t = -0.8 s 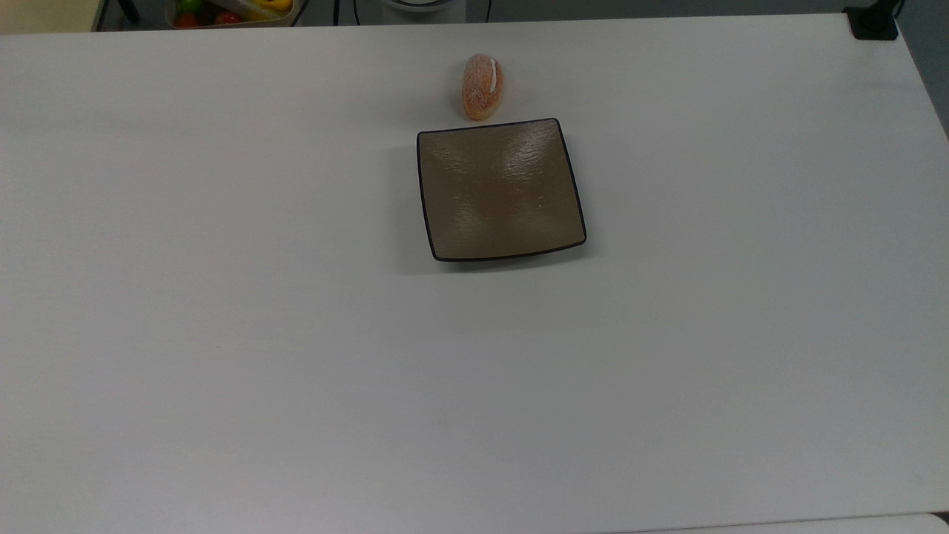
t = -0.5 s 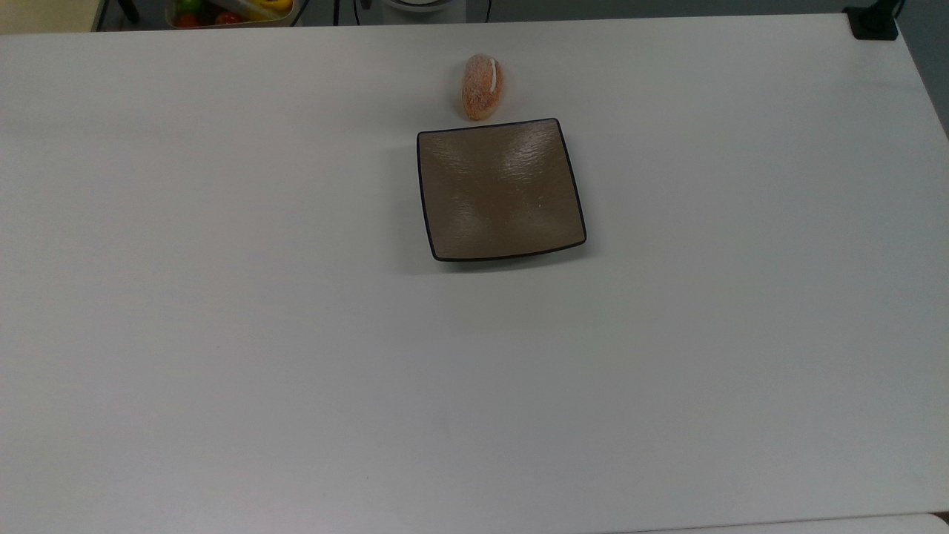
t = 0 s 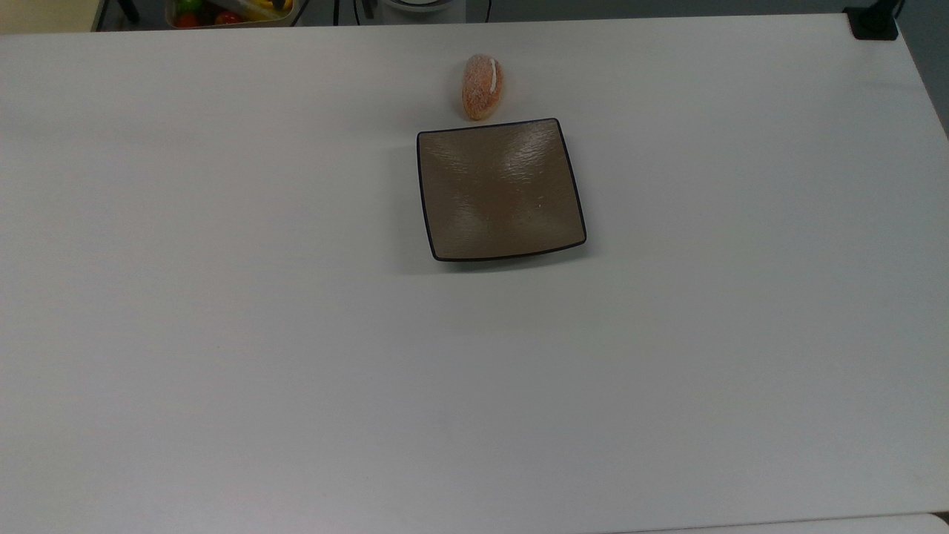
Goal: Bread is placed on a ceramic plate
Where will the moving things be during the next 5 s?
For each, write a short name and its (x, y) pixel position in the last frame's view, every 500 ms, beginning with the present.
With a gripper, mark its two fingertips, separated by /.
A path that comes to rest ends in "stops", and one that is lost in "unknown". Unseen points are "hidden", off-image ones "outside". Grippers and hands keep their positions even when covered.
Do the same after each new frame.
oval bread roll: (482, 88) (482, 88) (482, 88) (482, 88) (482, 88) (482, 88) (482, 88) (482, 77) (477, 73) (476, 111) (483, 174)
gripper: (287, 10)/(367, 15) (353, 5)/(427, 5) (402, 22)/(467, 16) (429, 53)/(488, 45) (441, 81)/(497, 72) (457, 97)/(511, 87) (475, 99)/(500, 94) (481, 94)/(494, 92) (475, 72)/(489, 69) (468, 111)/(485, 109) (476, 182)/(497, 180)

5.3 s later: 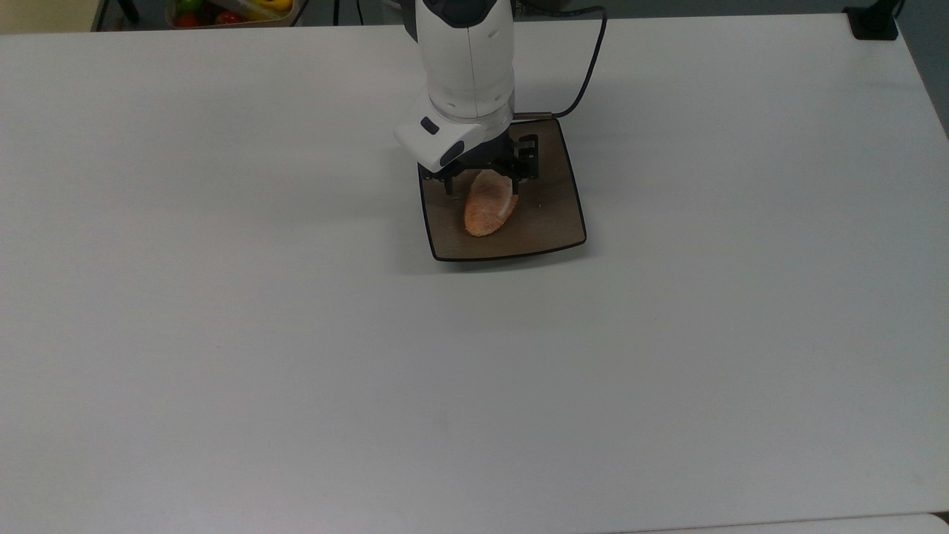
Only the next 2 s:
gripper: (457, 190)/(515, 188) (450, 186)/(516, 184) (408, 95)/(481, 94) (333, 13)/(411, 21) (342, 24)/(419, 30)

